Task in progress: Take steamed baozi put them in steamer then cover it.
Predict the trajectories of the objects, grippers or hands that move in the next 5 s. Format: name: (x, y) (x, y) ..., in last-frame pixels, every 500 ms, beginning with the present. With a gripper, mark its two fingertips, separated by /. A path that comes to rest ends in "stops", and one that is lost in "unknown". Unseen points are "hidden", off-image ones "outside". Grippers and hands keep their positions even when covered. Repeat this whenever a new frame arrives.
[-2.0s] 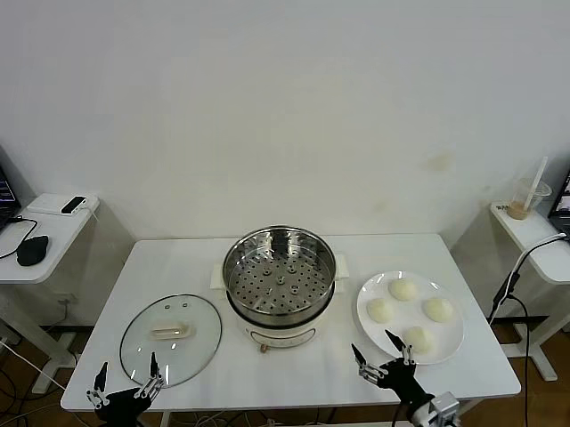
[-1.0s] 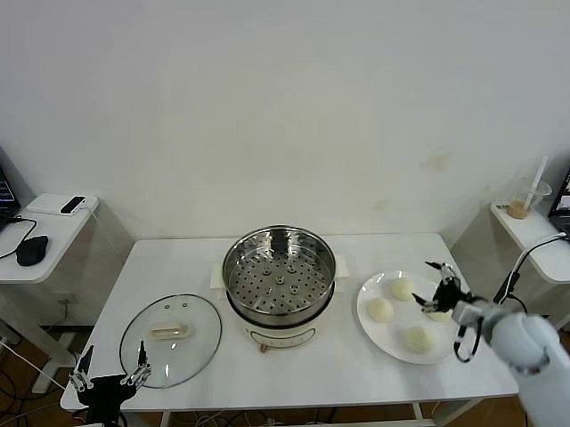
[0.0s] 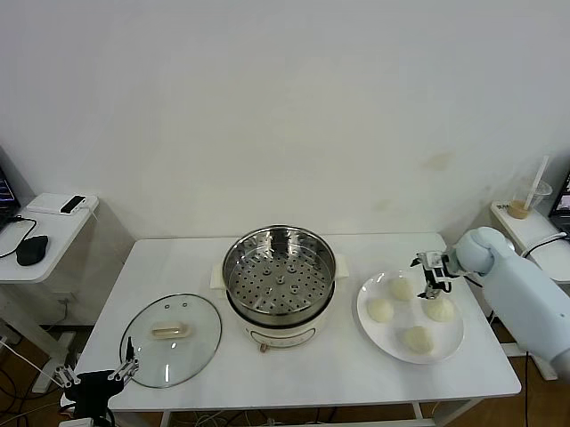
white steamed baozi: (403, 289) (403, 289) (403, 289) (403, 289) (402, 289) (402, 284) (394, 264) (358, 232) (304, 227) (279, 245) (278, 251)
robot's right gripper: (409, 268)/(414, 296) (403, 274)/(407, 300) (405, 271)/(410, 297) (407, 276)/(411, 302) (406, 279)/(409, 299) (407, 277)/(410, 294) (397, 248)/(400, 266) (346, 209)/(350, 228) (285, 221)/(296, 239) (273, 243)/(288, 256) (274, 244)/(289, 254)

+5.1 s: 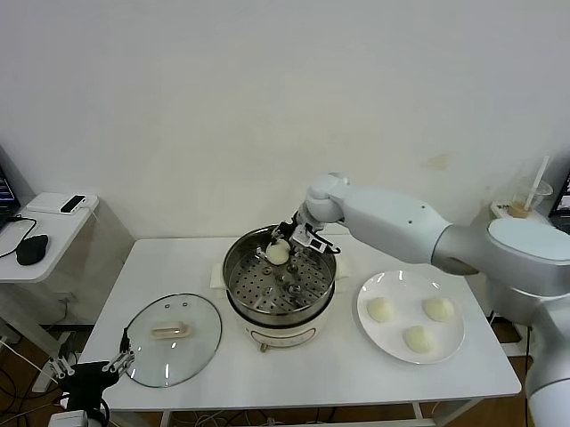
white steamed baozi: (380, 310) (380, 310) (380, 310) (380, 310) (380, 310) (380, 310) (380, 310) (381, 308) (384, 301) (387, 272) (351, 239)
robot's right gripper: (273, 244)/(289, 254) (271, 230)/(295, 251) (315, 206)/(332, 236) (384, 236)/(395, 268) (397, 281)/(407, 312) (387, 296)/(394, 326) (379, 295)/(385, 324) (378, 298)/(382, 320) (385, 294)/(389, 314) (388, 251)/(392, 272) (335, 224)/(339, 247)

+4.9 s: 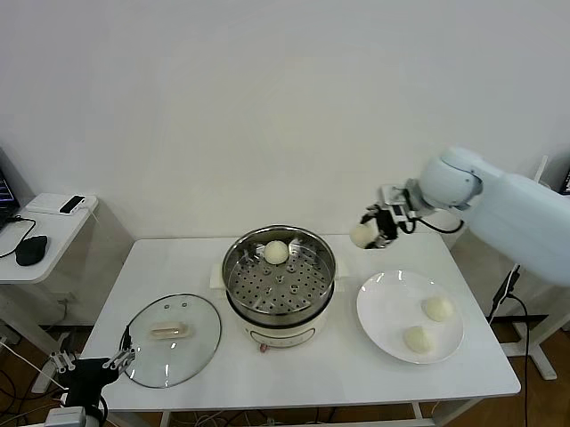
white steamed baozi: (362, 236) (306, 252) (265, 265) (248, 272) stops
robot's left gripper: (75, 329)/(126, 327) (70, 325)/(121, 322) (65, 323)/(117, 320) (64, 322)/(116, 318) (63, 321)/(116, 318) (64, 322)/(116, 319) (73, 323)/(124, 321) (80, 328)/(130, 327) stops
robot's right gripper: (348, 223)/(352, 247) (287, 243)/(291, 266) (257, 258)/(260, 280) (249, 262)/(251, 284) (251, 250)/(255, 282) (302, 229)/(311, 260) (384, 259)/(396, 292) (425, 309)/(437, 344) (429, 323)/(440, 357) (420, 324)/(427, 355) (421, 324)/(426, 347)

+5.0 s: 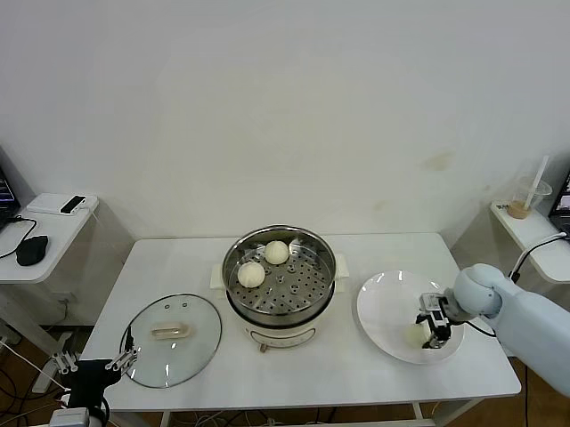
white steamed baozi: (418, 335) (404, 299) (391, 263) (340, 271) (289, 279) (278, 286) (277, 292) (276, 296) stops
robot's left gripper: (77, 330)/(127, 328) (78, 328)/(128, 326) (75, 327)/(126, 325) (67, 329)/(119, 327) (60, 331)/(113, 327) (58, 328)/(111, 323) (57, 328)/(110, 323) (57, 324)/(110, 321) (65, 321)/(117, 318) (75, 322)/(125, 321) (74, 325)/(124, 325)
robot's right gripper: (421, 324)/(426, 347) (422, 303)/(426, 325) (379, 245)/(383, 267) (312, 230)/(319, 252) (276, 270)/(289, 290) (269, 284)/(286, 300) (265, 285)/(290, 304) (280, 260)/(304, 287) (344, 238)/(357, 270) (419, 267)/(428, 299) (448, 291)/(455, 322)

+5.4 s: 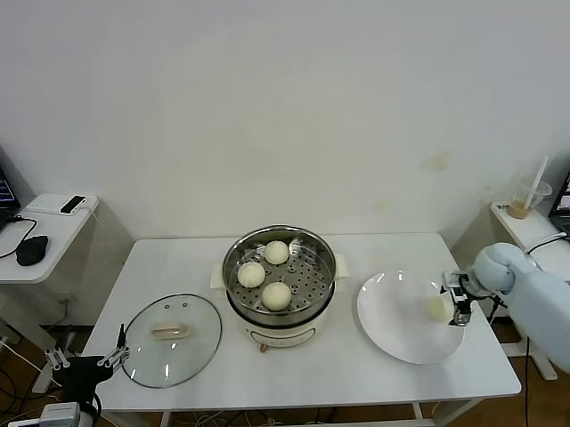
white steamed baozi: (440, 309) (439, 308) (432, 288) (407, 250) (342, 242) (312, 259) (305, 268) stops
robot's left gripper: (70, 327)/(120, 325) (69, 327)/(119, 326) (70, 326)/(120, 324) (73, 324)/(123, 323) (73, 323)/(123, 321) (68, 321)/(119, 319) (65, 319)/(117, 317) (65, 319)/(116, 316) (63, 319)/(115, 316) (62, 315)/(114, 312) (69, 315)/(120, 312)
robot's right gripper: (443, 295)/(449, 325) (442, 299)/(446, 322) (438, 283)/(442, 304) (404, 237)/(408, 259) (339, 224)/(344, 249) (314, 249)/(317, 273) (308, 258)/(311, 281) (306, 258)/(308, 281) (307, 241)/(309, 273) (307, 224)/(302, 257) (326, 211)/(306, 241)

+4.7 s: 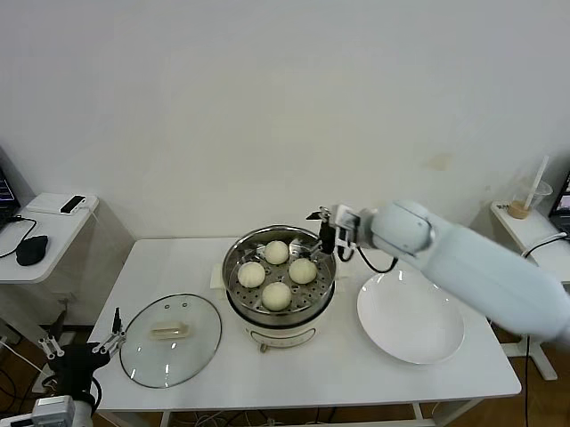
glass lid with cream handle: (171, 341) (171, 341) (171, 341) (171, 341) (171, 341) (171, 340) (171, 338) (164, 335) (144, 328) (124, 321) (110, 317)
robot's left gripper: (62, 313)/(114, 309) (73, 317)/(124, 316) (95, 327)/(131, 342) (138, 328)/(154, 349) (151, 321)/(161, 343) (154, 312)/(161, 333) (154, 297)/(162, 319) (160, 301)/(166, 314) (162, 308)/(163, 310) (135, 299)/(136, 301) (100, 272)/(101, 275)
robot's right gripper: (311, 218)/(301, 251) (347, 210)/(321, 236) (439, 252)/(402, 265) (466, 290)/(427, 298) (471, 307)/(432, 313) (469, 315)/(430, 320) (467, 320)/(429, 326) (464, 321)/(426, 327) (460, 319)/(422, 326) (454, 315)/(416, 323) (446, 315)/(409, 324)

